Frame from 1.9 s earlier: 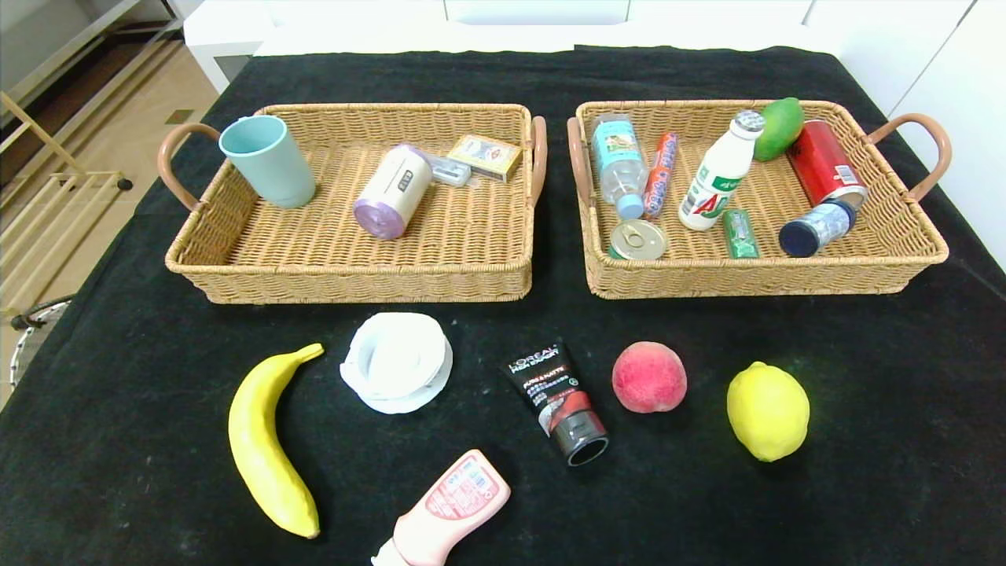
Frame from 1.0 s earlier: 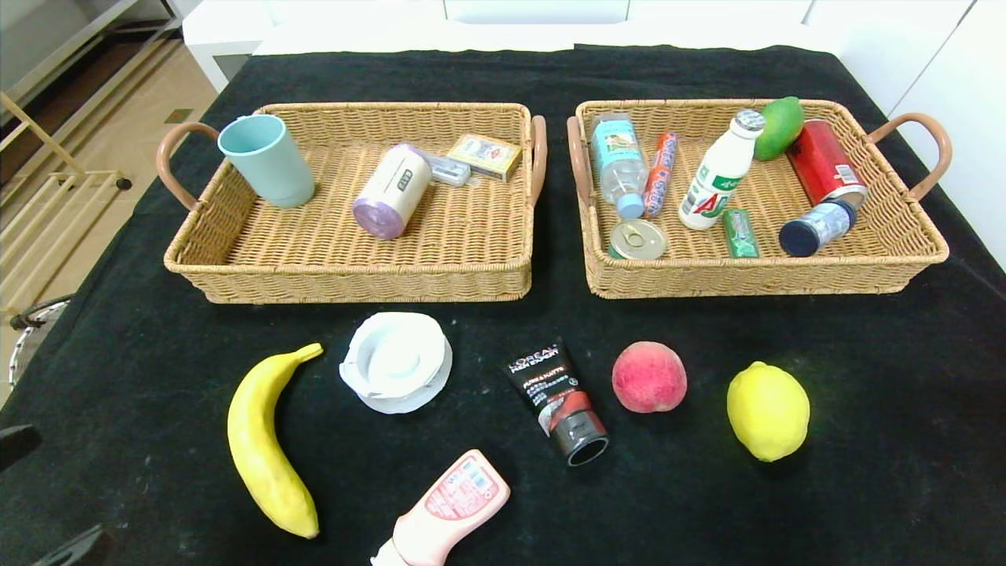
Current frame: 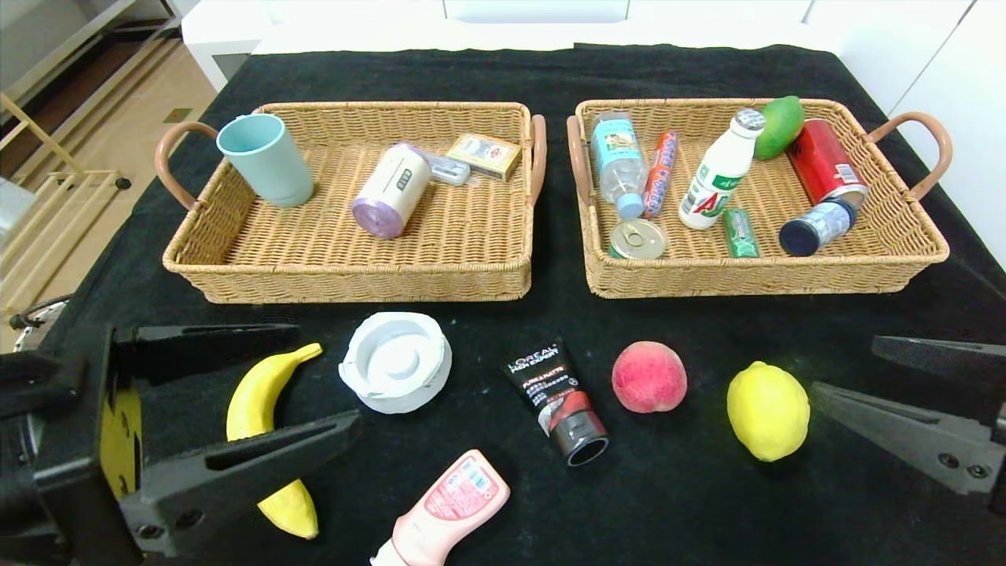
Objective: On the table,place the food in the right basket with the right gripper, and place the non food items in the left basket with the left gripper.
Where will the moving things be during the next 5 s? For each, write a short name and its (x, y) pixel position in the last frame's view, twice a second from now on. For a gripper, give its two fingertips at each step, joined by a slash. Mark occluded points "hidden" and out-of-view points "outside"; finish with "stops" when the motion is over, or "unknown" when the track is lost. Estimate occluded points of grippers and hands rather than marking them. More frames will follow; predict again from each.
yellow lemon: (767, 410) (767, 410) (767, 410) (767, 410) (767, 410) (767, 410) (770, 412) (772, 414) (773, 413) (786, 403) (828, 318)
robot's left gripper: (292, 336)/(343, 424) (290, 339)/(345, 423) (282, 342)/(336, 429) (280, 346)/(333, 435) (275, 345)/(328, 437) (269, 343)/(320, 438) (264, 343)/(315, 439) (261, 344)/(311, 442) stops
robot's right gripper: (820, 391)/(879, 345) (804, 365)/(882, 330) (794, 364)/(894, 356) (753, 373)/(855, 380) (732, 390)/(830, 397) (721, 400)/(817, 408) (719, 403)/(814, 412) (737, 414)/(798, 420) (736, 418)/(796, 423) (747, 403)/(808, 408) (784, 321)/(847, 323)

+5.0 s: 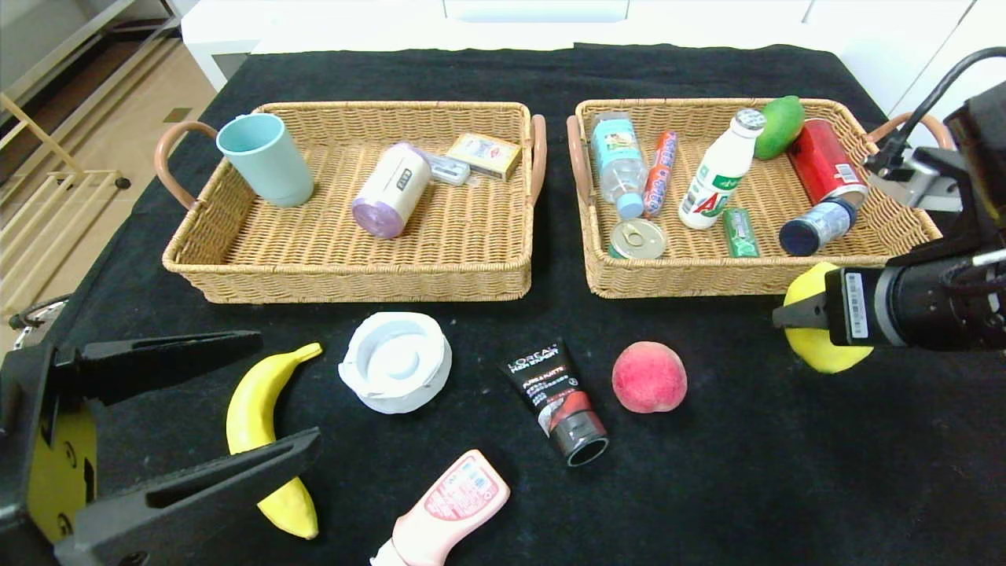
yellow lemon: (828, 318) (831, 235) (810, 204) (794, 209) (779, 231) (777, 234) (777, 234) (777, 234) hidden (777, 234) (777, 234)
robot's left gripper: (257, 344)/(306, 443) (253, 343)/(302, 443) (249, 341)/(297, 443) (243, 339)/(290, 445) (240, 338)/(287, 445) (236, 337)/(283, 446) (235, 336)/(282, 446) (234, 337)/(281, 447) (230, 335)/(277, 447) (225, 333)/(270, 447) (220, 331)/(264, 448)
robot's right gripper: (784, 321)/(847, 323) (797, 232)/(858, 235) (777, 196)/(833, 200) (762, 204)/(816, 207) (754, 203)/(825, 207) (736, 235)/(823, 237) (687, 303)/(792, 307) (643, 350)/(748, 348) (615, 346)/(717, 348) (610, 352)/(706, 356) (604, 359)/(697, 368)

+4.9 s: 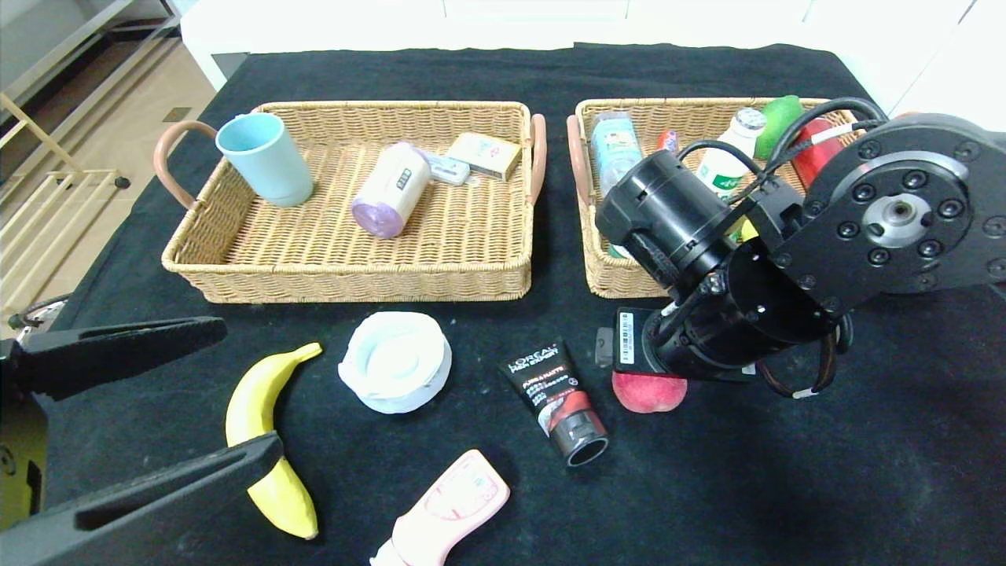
red peach: (649, 377) (649, 377) (649, 377) (649, 377) (650, 376) (662, 343) (674, 284) (667, 218) (664, 200) (660, 206) (656, 216)
robot's right gripper: (604, 358)/(698, 366) (601, 365)/(693, 373) (613, 371)/(677, 376) (614, 373)/(675, 379) (615, 372)/(676, 377) (623, 348)/(687, 353) (637, 284)/(702, 286) (633, 207)/(696, 214) (640, 182)/(698, 194) (633, 188)/(700, 201) (622, 188)/(702, 203)

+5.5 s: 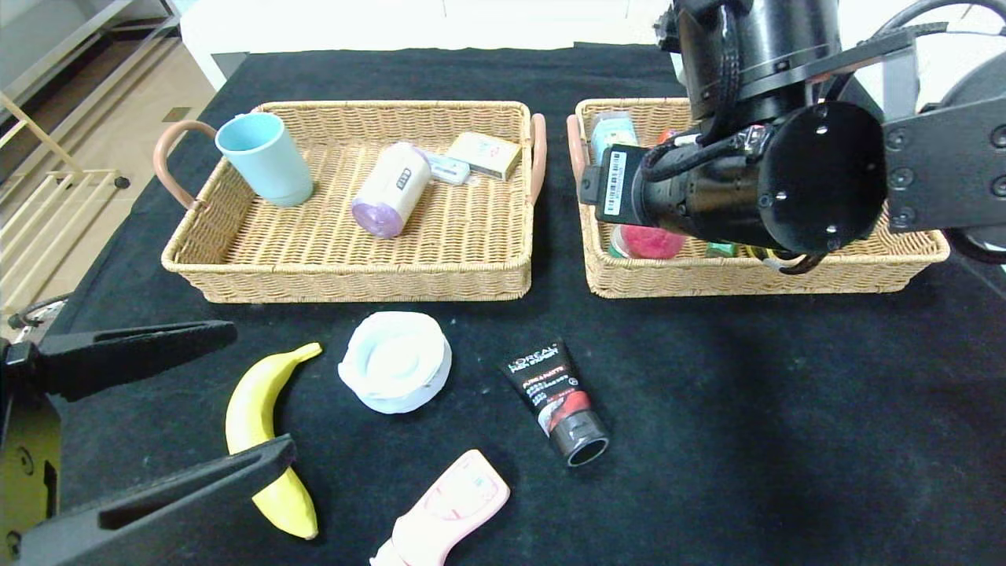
robot's left gripper: (230, 334)/(277, 450) (244, 338)/(298, 442) (252, 340)/(314, 433) (250, 340)/(319, 425) (228, 299)/(313, 370) (221, 305)/(319, 351) (295, 309)/(387, 339) (383, 325)/(470, 353) (404, 341)/(488, 366) (407, 343)/(490, 367) (413, 347)/(486, 368)
robot's right gripper: (588, 187)/(683, 199) (551, 238)/(658, 234) (536, 334)/(630, 289) (617, 433)/(675, 345) (667, 441)/(714, 353) (684, 437)/(730, 352) (690, 429)/(737, 346) stops

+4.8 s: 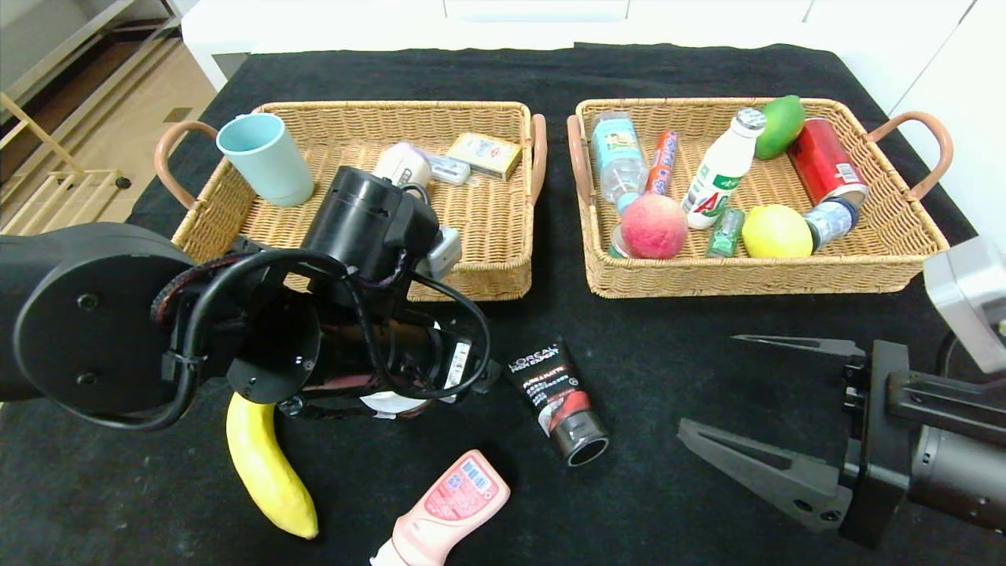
white round container: (396, 362) (401, 361) (414, 360) (415, 360) (399, 355) (363, 318) (323, 256) (304, 192) (324, 180) (358, 222) (358, 222)
robot's left gripper: (409, 344)/(491, 368) (427, 356)/(470, 369) (445, 368)/(451, 370) (445, 370)/(451, 372) (432, 365)/(438, 367) (390, 350)/(396, 352) (359, 265)/(366, 267) (335, 188)/(342, 189) (348, 172)/(354, 173) (327, 175)/(380, 183) (321, 178)/(396, 192)

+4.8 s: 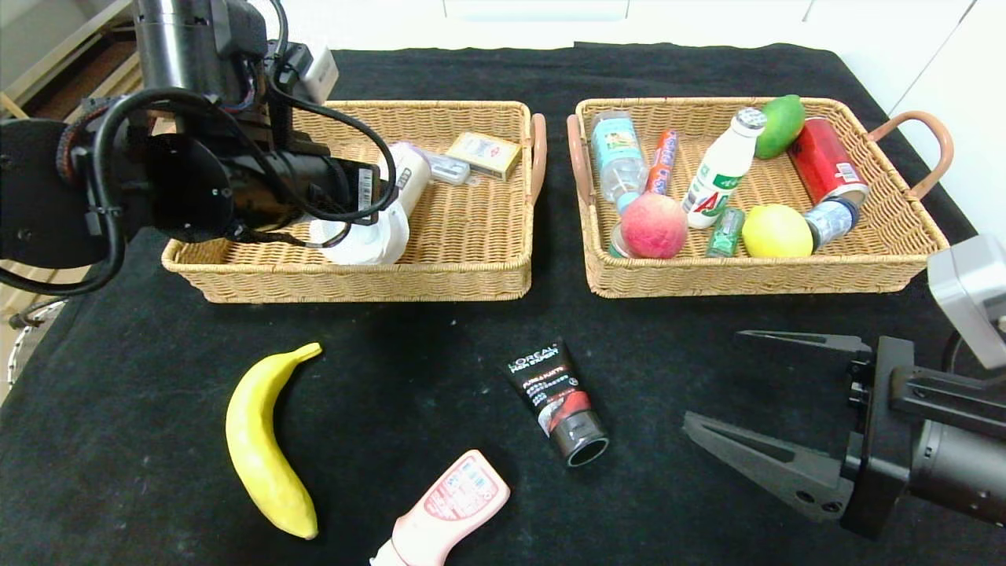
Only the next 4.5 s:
robot's left gripper: (319, 176)/(387, 187) (346, 208)/(428, 232) (368, 313)/(450, 369) (386, 401)/(459, 486) (397, 447)/(462, 546) (410, 456)/(474, 552) (415, 462)/(476, 557) (422, 467)/(476, 552) (438, 484)/(466, 527) (438, 484)/(467, 527)
robot's right gripper: (695, 419)/(744, 340) (695, 422)/(743, 342) (701, 415)/(749, 335) (720, 396)/(768, 319) (722, 390)/(771, 315) (721, 390)/(770, 316) (718, 392)/(767, 318) (712, 399)/(761, 323) stops

